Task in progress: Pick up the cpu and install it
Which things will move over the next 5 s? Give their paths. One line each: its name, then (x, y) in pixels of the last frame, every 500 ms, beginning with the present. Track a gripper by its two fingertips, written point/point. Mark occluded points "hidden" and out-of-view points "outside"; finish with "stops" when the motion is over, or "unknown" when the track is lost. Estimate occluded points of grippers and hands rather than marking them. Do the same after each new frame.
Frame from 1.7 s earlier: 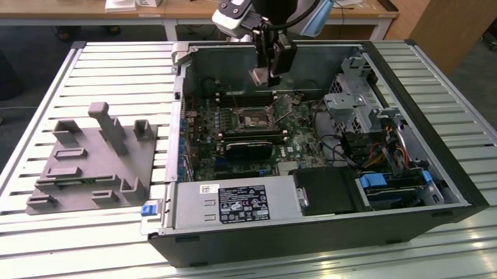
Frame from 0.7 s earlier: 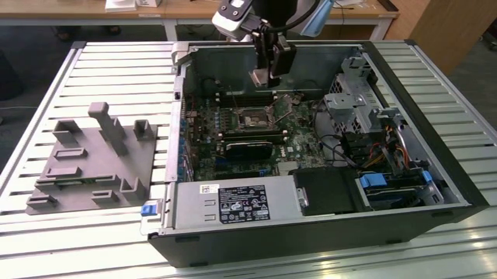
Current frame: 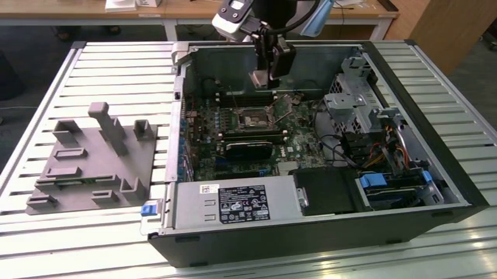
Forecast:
square silver CPU chip: (263, 78) (263, 79) (262, 80) (262, 81) (262, 83) (262, 85) (261, 88) (261, 90) stops
gripper: (271, 91)/(263, 76) (271, 92)/(263, 77) (271, 93)/(263, 78) (271, 95)/(263, 80) (271, 96)/(263, 81) (271, 98)/(263, 83) (270, 101)/(263, 86) (269, 104)/(263, 89) stops

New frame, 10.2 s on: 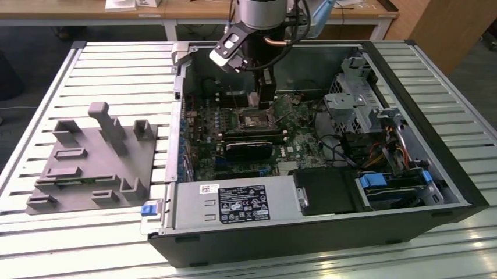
square silver CPU chip: (258, 99) (258, 100) (257, 101) (257, 102) (257, 103) (257, 105) (257, 107) (257, 110) stops
gripper: (263, 111)/(260, 97) (263, 112)/(260, 98) (263, 113)/(260, 99) (262, 113)/(259, 100) (262, 114)/(259, 101) (262, 117)/(259, 103) (261, 119)/(258, 106) (261, 121)/(258, 108) stops

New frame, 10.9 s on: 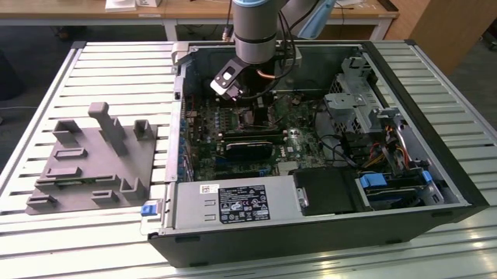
gripper: (258, 128)/(255, 113) (258, 128)/(255, 113) (258, 127)/(255, 111) (258, 125)/(255, 111) (258, 121)/(256, 113) (257, 118)/(257, 116) (257, 116)/(257, 116) stops

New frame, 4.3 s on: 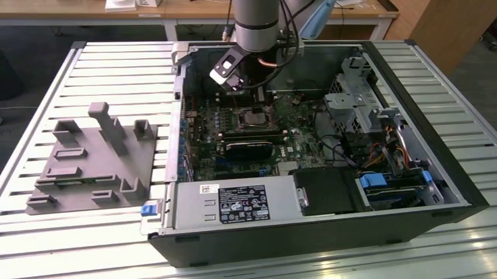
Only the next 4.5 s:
gripper: (257, 115)/(257, 114) (257, 114)/(257, 114) (258, 113)/(258, 113) (258, 111)/(258, 111) (258, 110)/(258, 110) (258, 106)/(258, 105) (259, 99)/(259, 99) (259, 99)/(259, 99) (260, 101)/(260, 101) (265, 101)/(265, 101)

